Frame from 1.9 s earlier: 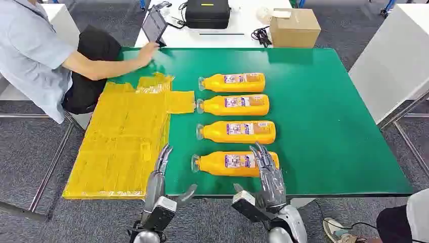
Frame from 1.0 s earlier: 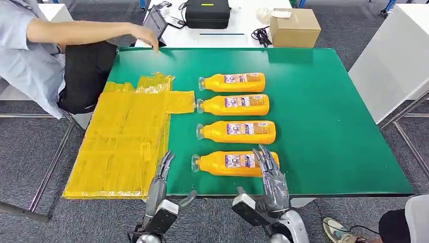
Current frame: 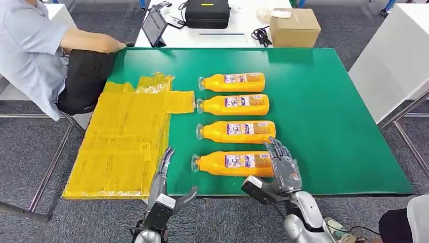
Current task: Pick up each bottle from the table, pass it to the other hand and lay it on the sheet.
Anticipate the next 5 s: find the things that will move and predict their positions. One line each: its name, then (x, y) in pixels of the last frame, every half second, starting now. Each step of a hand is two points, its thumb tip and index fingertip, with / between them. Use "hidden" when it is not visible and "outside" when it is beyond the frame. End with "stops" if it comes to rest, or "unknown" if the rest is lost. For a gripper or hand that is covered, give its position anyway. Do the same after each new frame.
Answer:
orange detergent bottle: (237, 164) (237, 164) (238, 162) (239, 159) (241, 157) (221, 153) (209, 146) (199, 148) (188, 153) (178, 160) (170, 160)
left robot hand: (197, 188)/(172, 148) (198, 185)/(174, 145) (200, 183)/(176, 143) (202, 182)/(178, 142) (204, 180)/(179, 139) (186, 166)/(167, 147) (188, 180)/(187, 160) (192, 182)/(190, 160) (193, 180)/(186, 157) (193, 176)/(184, 147) (188, 169)/(180, 143)
right robot hand: (251, 183)/(265, 142) (243, 179)/(252, 144) (249, 176)/(254, 144) (256, 173)/(257, 145) (259, 172)/(259, 146) (241, 179)/(243, 147) (227, 177)/(236, 145) (217, 180)/(226, 147) (206, 184)/(215, 151) (199, 190)/(205, 156) (194, 192)/(199, 157)

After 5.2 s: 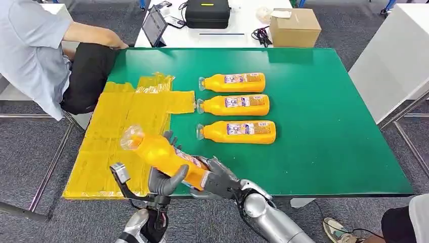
orange detergent bottle: (168, 160) (165, 156) (161, 152) (156, 144) (129, 143) (132, 147) (139, 149) (144, 148) stops
white handheld scanner: hidden hidden hidden (422, 131) (398, 134) (398, 133) (395, 138) (398, 137) hidden hidden hidden
left robot hand: (186, 166)/(178, 142) (181, 162)/(174, 144) (178, 158)/(168, 142) (163, 161)/(151, 129) (139, 156)/(141, 126) (142, 159)/(145, 132) (145, 161)/(152, 136) (151, 159)/(159, 133) (155, 157)/(164, 131) (161, 158)/(170, 130) (169, 159)/(179, 128)
right robot hand: (192, 192)/(196, 157) (190, 204)/(189, 155) (196, 213)/(194, 164) (202, 212)/(202, 166) (203, 209)/(205, 164) (199, 209)/(203, 164) (195, 210)/(199, 165) stops
seated person's right hand: (122, 46)/(128, 46) (122, 46)/(128, 46) (122, 46)/(128, 46) (122, 46)/(128, 46) (122, 46)/(128, 46) (123, 47)/(129, 47) (125, 48)/(131, 48) (125, 49)/(131, 49) (126, 49)/(132, 49) (135, 44)/(140, 42) (150, 36)/(154, 30)
second person's hand: outside outside outside (409, 140)/(404, 124) (376, 141)/(370, 128) (376, 139)/(371, 127) (373, 146)/(368, 133) (374, 144)/(369, 132) outside outside outside

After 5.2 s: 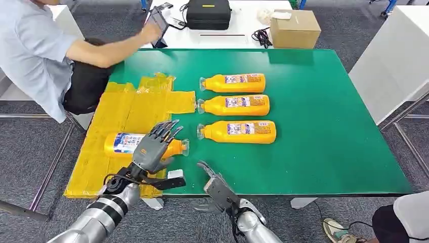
orange detergent bottle: (145, 146) (145, 146) (145, 146) (145, 146) (145, 146) (138, 124) (131, 99) (133, 91) (134, 83) (135, 78) (135, 78)
orange detergent bottle: (238, 132) (238, 131) (238, 133) (240, 140) (241, 147) (241, 150) (241, 149) (241, 148) (241, 147) stops
left robot hand: (172, 160)/(182, 128) (185, 174)/(187, 140) (194, 184)/(190, 149) (195, 188)/(191, 151) (196, 191)/(192, 154) (199, 194)/(193, 156) (202, 197)/(195, 159) (204, 198)/(199, 161) (206, 199)/(203, 164) (208, 200)/(206, 165) (208, 193)/(197, 155)
right robot hand: (194, 207)/(198, 163) (223, 183)/(232, 145) (239, 167)/(248, 133) (236, 164)/(241, 128) (234, 162)/(233, 124) (235, 163)/(236, 127) (238, 164)/(242, 131) (240, 163)/(244, 132) (243, 161)/(246, 134) (247, 160)/(248, 134) (251, 161)/(250, 134)
seated person's right hand: (156, 32)/(160, 26) (185, 85)/(191, 87) (202, 119)/(209, 126) (200, 125)/(207, 131) (198, 131)/(206, 136) (174, 115)/(181, 121) (148, 91)/(153, 96) (138, 74)/(144, 77) (128, 57)/(134, 58) (123, 47)/(129, 47) (122, 48)/(128, 48)

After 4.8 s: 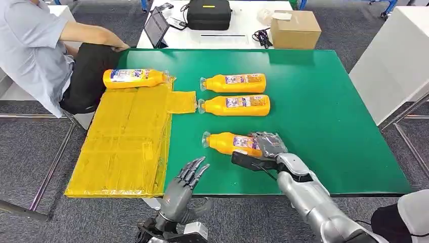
orange detergent bottle: (243, 145) (240, 142) (228, 145) (216, 149) (212, 150) (196, 157) (192, 159) (191, 159) (190, 159) (187, 156) (180, 151)
left robot hand: (209, 200)/(208, 164) (206, 182)/(180, 140) (201, 178)/(182, 148) (197, 173)/(183, 155) (195, 173)/(184, 155) (201, 173)/(190, 155) (204, 173)/(193, 154) (206, 172)/(196, 153) (206, 171)/(197, 152) (202, 171)/(192, 152) (196, 168)/(183, 149)
right robot hand: (251, 160)/(249, 134) (251, 162)/(252, 133) (238, 166)/(240, 137) (225, 170)/(228, 141) (221, 172)/(223, 142) (207, 181)/(206, 148) (202, 184)/(202, 150) (200, 186)/(202, 151) (198, 188)/(202, 152) (193, 189)/(199, 152) (190, 190)/(197, 151)

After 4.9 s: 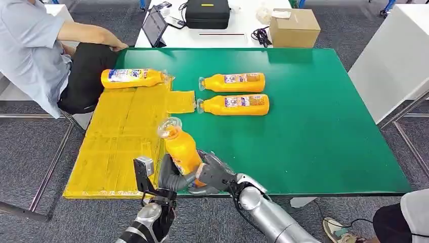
orange detergent bottle: (184, 154) (164, 142) (149, 134) (148, 141) (144, 151) (149, 142) (150, 141) (149, 144) (155, 146) (160, 149) (164, 152)
white handheld scanner: hidden hidden hidden (406, 122) (397, 130) (388, 139) (404, 129) (425, 115) hidden hidden hidden
left robot hand: (199, 171)/(188, 152) (181, 155)/(166, 140) (165, 144)/(150, 130) (154, 155)/(153, 128) (147, 164)/(154, 136) (150, 158)/(158, 131) (151, 156)/(159, 130) (151, 157)/(159, 130) (160, 163)/(169, 135) (170, 171)/(178, 139) (184, 185)/(182, 142)
right robot hand: (189, 190)/(197, 152) (193, 188)/(197, 146) (197, 186)/(197, 142) (197, 187)/(196, 143) (197, 188)/(195, 144) (195, 187)/(192, 142) (196, 187)/(193, 142) (198, 187)/(196, 143) (201, 189)/(198, 145) (207, 185)/(204, 145) (220, 171)/(216, 140)
seated person's right hand: (121, 47)/(127, 46) (121, 47)/(127, 46) (121, 47)/(127, 46) (121, 47)/(127, 46) (121, 47)/(127, 46) (122, 49)/(128, 48) (123, 50)/(129, 49) (124, 50)/(130, 50) (123, 48)/(129, 48) (141, 60)/(147, 62) (188, 94)/(194, 102)
second person's hand: outside outside outside (382, 130)/(380, 115) (374, 135)/(370, 121) (366, 145)/(359, 132) (384, 135)/(378, 122) (408, 121)/(403, 106) outside outside outside

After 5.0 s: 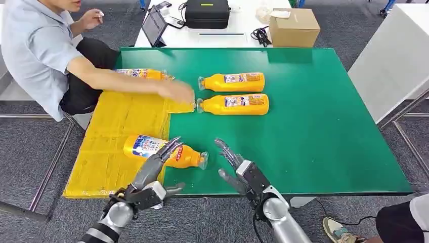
orange detergent bottle: (164, 152) (144, 137) (144, 137) (139, 131) (134, 126) (130, 108) (132, 97) (132, 93) stops
orange detergent bottle: (235, 105) (235, 105) (237, 113) (237, 129) (237, 145) (237, 151) (237, 151) (237, 150) (237, 148) (237, 146) (237, 144)
left robot hand: (184, 185)/(182, 142) (183, 174)/(172, 133) (189, 185)/(165, 139) (193, 189)/(170, 144) (197, 193)/(176, 148) (198, 186)/(176, 147) (196, 178)/(171, 145) (197, 176)/(172, 145) (201, 179)/(178, 148) (205, 180)/(183, 148) (207, 179)/(186, 148)
right robot hand: (220, 171)/(216, 140) (210, 173)/(223, 135) (212, 176)/(232, 130) (235, 174)/(253, 131) (257, 171)/(275, 132) (263, 167)/(279, 129) (257, 162)/(270, 125) (252, 158)/(263, 124) (248, 155)/(258, 124) (246, 152)/(256, 124) (246, 149)/(257, 124)
seated person's right hand: (188, 94)/(194, 102) (157, 121)/(163, 130) (212, 105)/(219, 109) (191, 112)/(197, 118) (169, 118)/(176, 127) (154, 86)/(159, 93) (142, 33)/(146, 40) (135, 21)/(139, 25) (130, 35)/(136, 37) (127, 44)/(134, 44) (127, 44)/(134, 44)
seated person's left hand: (100, 15)/(102, 12) (109, 28)/(112, 26) (103, 31)/(105, 29) (106, 32)/(109, 30) (110, 33)/(113, 31) (115, 34)/(118, 32) outside outside outside outside outside

